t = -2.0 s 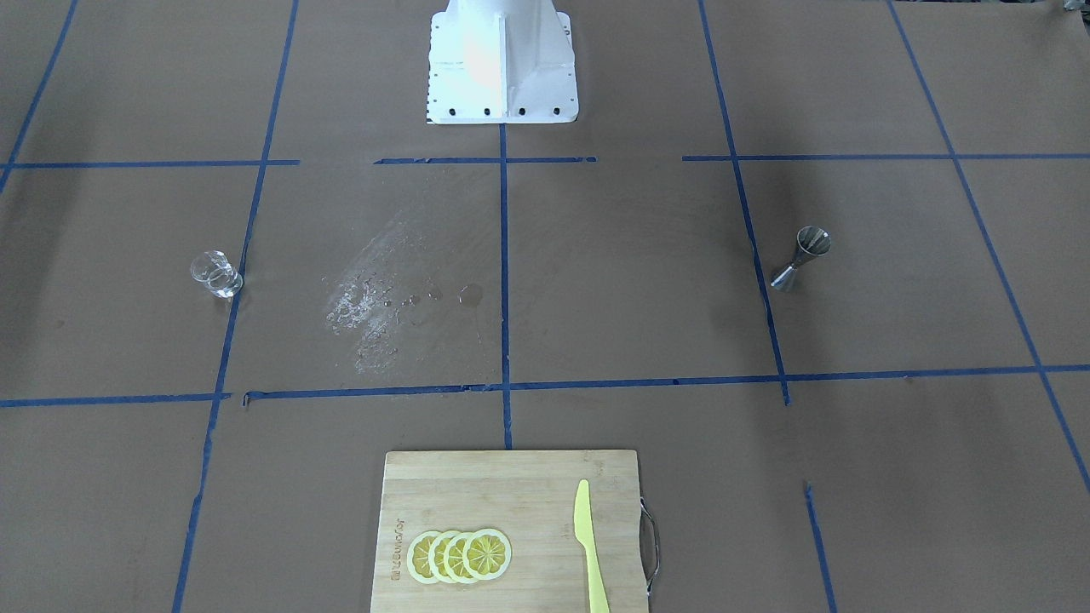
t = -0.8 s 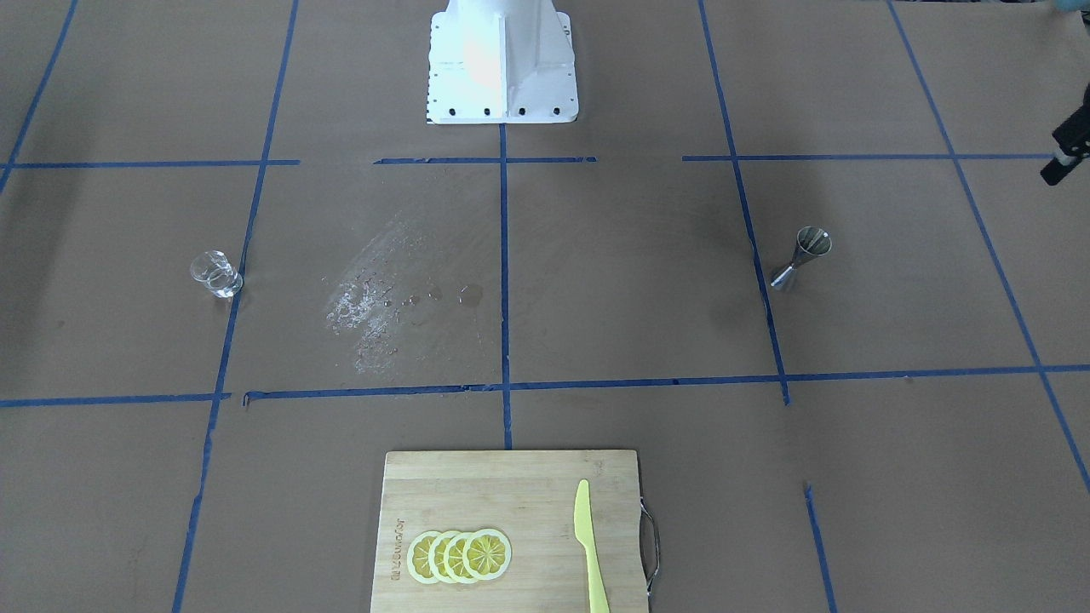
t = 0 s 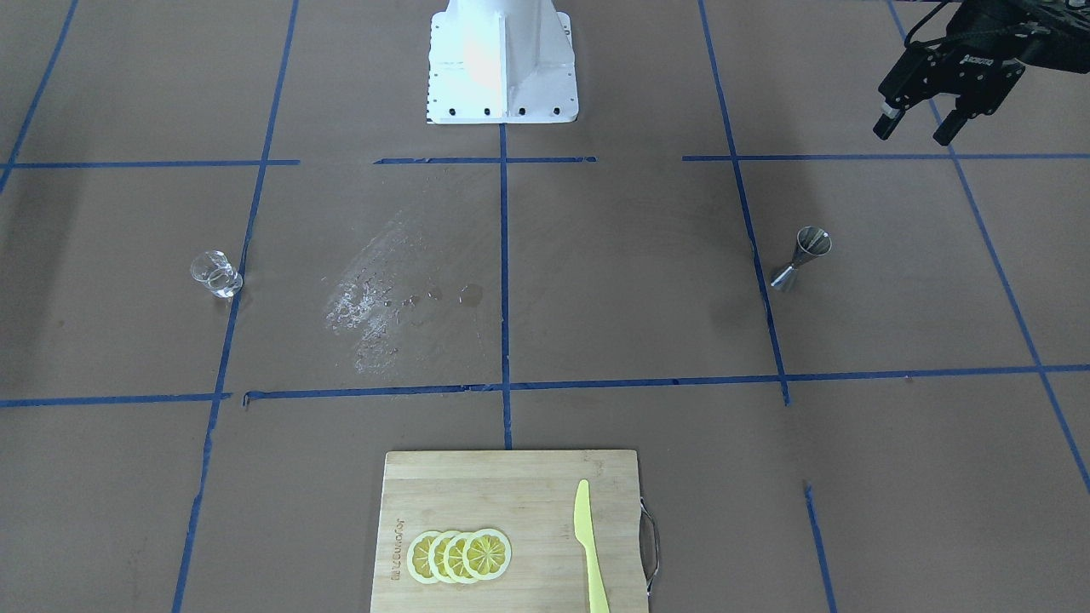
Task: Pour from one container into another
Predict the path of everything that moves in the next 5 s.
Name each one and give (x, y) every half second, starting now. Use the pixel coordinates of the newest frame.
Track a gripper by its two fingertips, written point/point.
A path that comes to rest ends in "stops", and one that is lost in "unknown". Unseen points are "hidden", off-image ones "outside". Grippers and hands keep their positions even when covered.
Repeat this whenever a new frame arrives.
robot's left gripper: (939, 143)/(882, 137) (854, 162)/(803, 164) (823, 170)/(774, 176) (814, 182)/(768, 192) (808, 210)/(762, 218) (806, 228)/(761, 235) (799, 230)/(751, 239) (803, 237)/(754, 246) (810, 240)/(762, 251) (822, 247)/(773, 259) (821, 259)/(774, 272)
robot's right gripper: outside outside outside outside outside outside outside outside (20, 178)/outside (51, 172)/outside (56, 170)/outside

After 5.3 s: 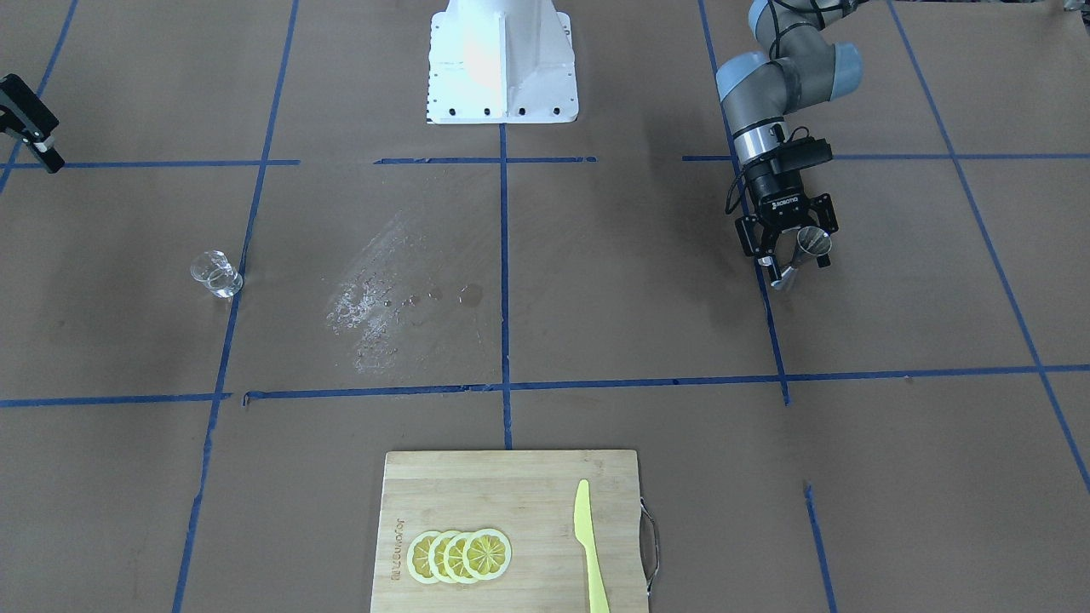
steel jigger: (800, 257) (800, 257) (801, 257) (804, 257) (794, 249) (781, 238) stops
robot's left gripper: (824, 267)/(779, 280) (826, 273)/(787, 285) (822, 278)/(795, 287) (813, 281)/(800, 285) (807, 275)/(794, 279) (793, 269)/(780, 271) (771, 262)/(757, 262) (768, 259)/(753, 259) (771, 265)/(757, 265) stops
robot's right gripper: (58, 169)/outside (61, 167)/outside (65, 169)/outside (66, 170)/outside (71, 172)/(1, 177) (106, 178)/(35, 183) (172, 190)/(103, 196) (215, 210)/(146, 213) (235, 238)/(169, 239) (251, 258)/(186, 257) (250, 269)/(186, 267)

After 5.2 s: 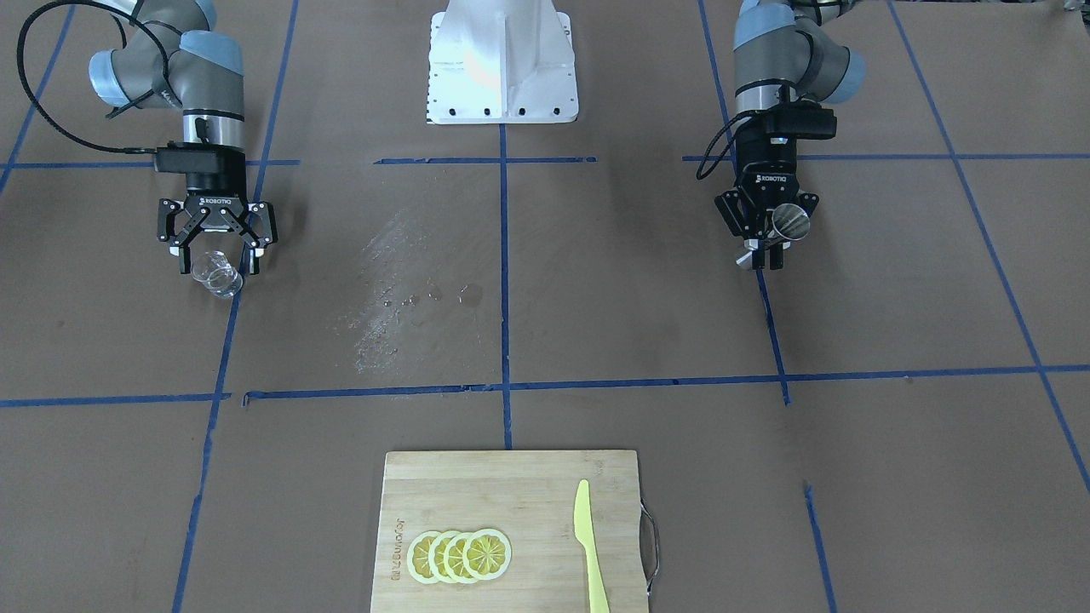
steel jigger: (775, 233) (775, 234) (775, 235) (776, 237) (776, 238) (777, 238) (777, 238) (777, 238) (777, 238) (774, 238) (717, 238)
robot's right gripper: (254, 274)/(191, 273) (255, 279)/(192, 278) (255, 280)/(192, 279) (256, 280)/(193, 280) (254, 282)/(191, 281) (247, 286)/(183, 285) (246, 287)/(183, 286) (248, 287)/(187, 286) (241, 292)/(197, 291) stops

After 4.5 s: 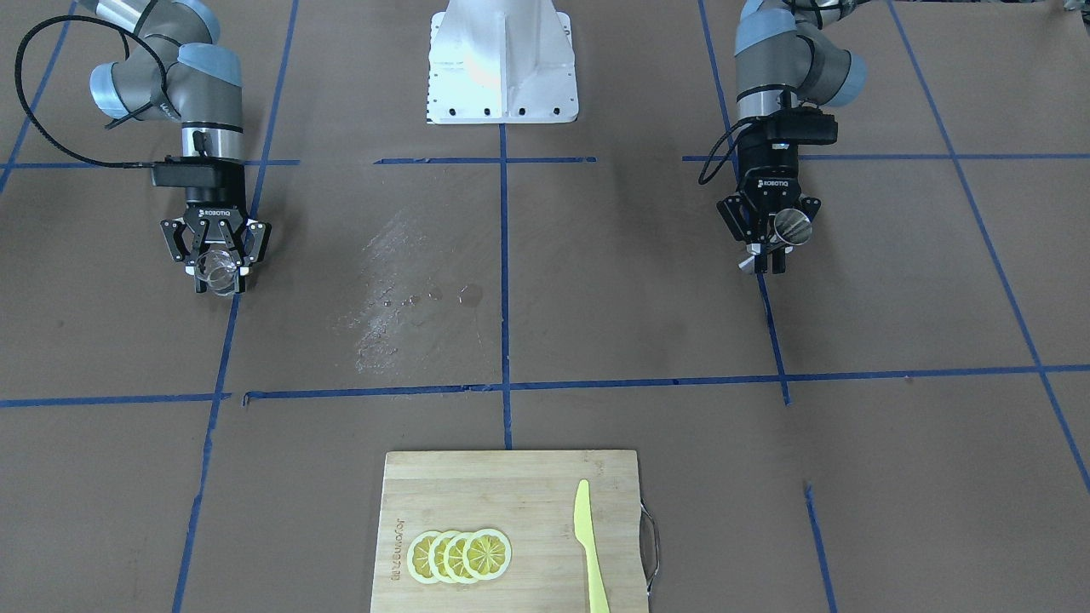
steel jigger: (777, 238) (719, 238) (662, 237) (605, 233) (548, 217) (490, 201) (464, 203) (456, 215) (443, 221) (429, 227) (420, 229)
small clear glass cup: (220, 272) (223, 270) (226, 268) (233, 264) (257, 256) (280, 248) (294, 232) (305, 224) (316, 220) (326, 216) (336, 214)
robot's left gripper: (778, 274)/(764, 274) (767, 274)/(753, 274) (675, 290)/(660, 288) (602, 274)/(587, 271) (527, 249)/(513, 243) (478, 228)/(466, 220) (458, 236)/(447, 228) (458, 248)/(447, 240) (443, 257)/(433, 248) (429, 262)/(417, 253) (419, 264)/(408, 255)
robot's right gripper: (239, 292)/(205, 292) (240, 286)/(205, 288) (246, 280)/(208, 283) (257, 290)/(218, 296) (288, 292)/(248, 301) (317, 275)/(277, 286) (325, 251)/(284, 262) (336, 243)/(296, 254) (351, 239)/(313, 249) (356, 237)/(318, 248) (358, 236)/(322, 247)

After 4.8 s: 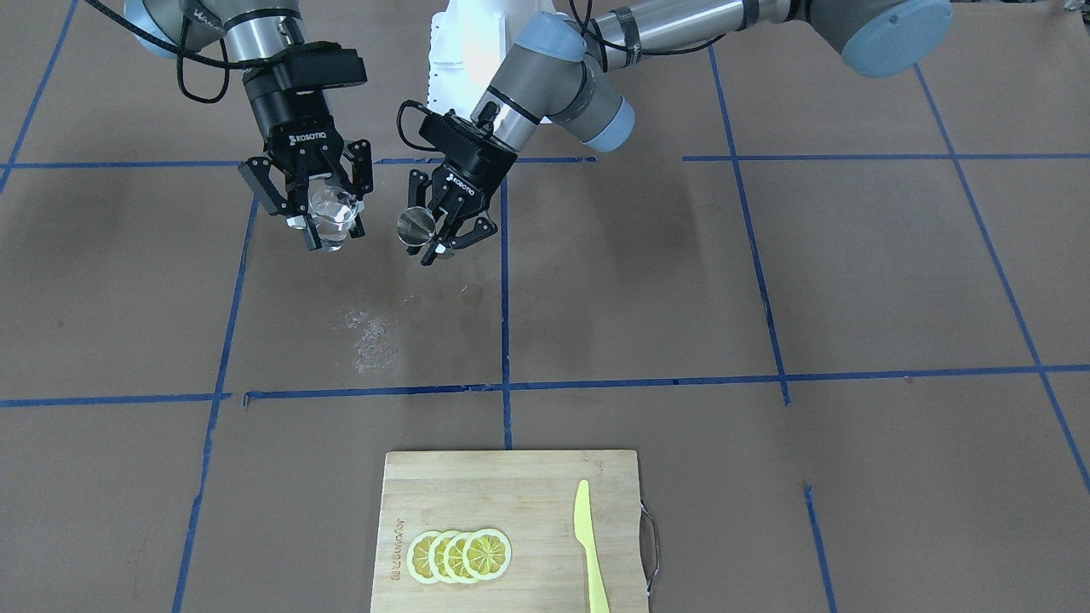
small clear glass cup: (332, 215) (340, 213) (348, 212) (355, 211) stops
robot's right gripper: (357, 236)/(320, 247) (367, 234)/(331, 245) (376, 234)/(342, 244) (376, 234)/(343, 243) (379, 235)/(349, 241) (383, 231)/(356, 236) (380, 231)/(356, 233) (374, 233)/(353, 234) (370, 234)/(350, 233) (372, 231)/(353, 229) (373, 229)/(356, 226)

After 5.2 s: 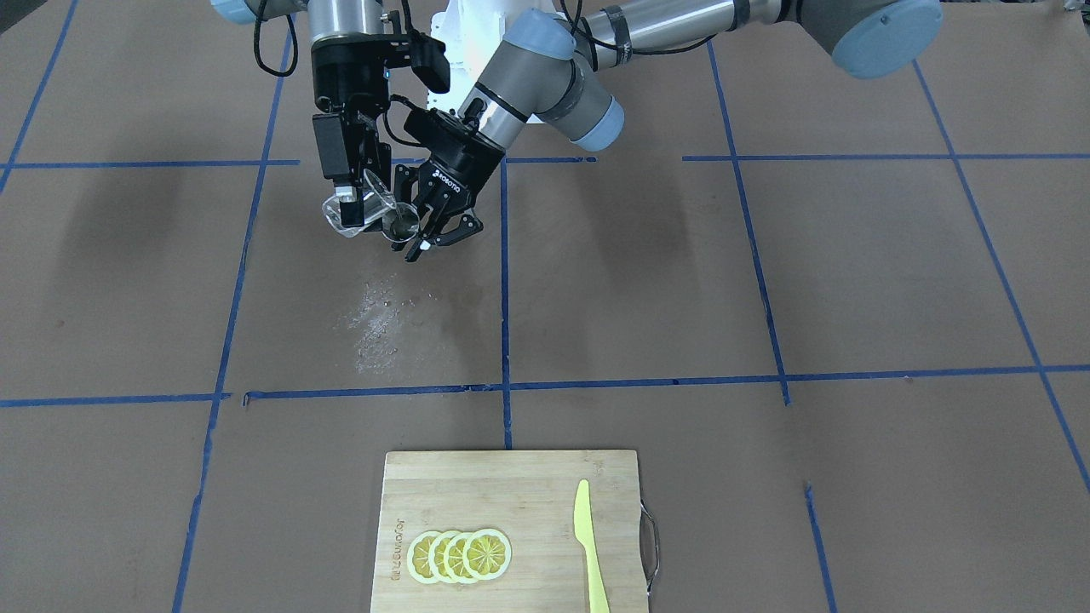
steel jigger: (407, 226) (407, 226) (408, 227) (410, 229) (412, 232) (417, 234) (433, 237) (477, 252) (583, 287) (678, 304) (766, 309)
small clear glass cup: (359, 204) (360, 203) (357, 203) (345, 204) (333, 205) (315, 210) (281, 225) (264, 230) (245, 244) (219, 254) (190, 259)
robot's left gripper: (407, 259)/(396, 250) (408, 260)/(397, 251) (407, 259)/(396, 250) (406, 259)/(395, 250) (408, 264)/(397, 254) (413, 268)/(402, 259) (426, 270)/(414, 260) (470, 287)/(457, 277) (575, 321)/(560, 313) (680, 345)/(664, 340) (776, 352)/(760, 351)
robot's right gripper: (372, 230)/(355, 226) (371, 230)/(355, 226) (378, 225)/(358, 221) (380, 225)/(355, 222) (370, 230)/(339, 226) (336, 239)/(296, 235) (303, 255)/(254, 251) (292, 259)/(242, 259) (285, 270)/(241, 270) (234, 285)/(193, 281) (202, 284)/(164, 280)

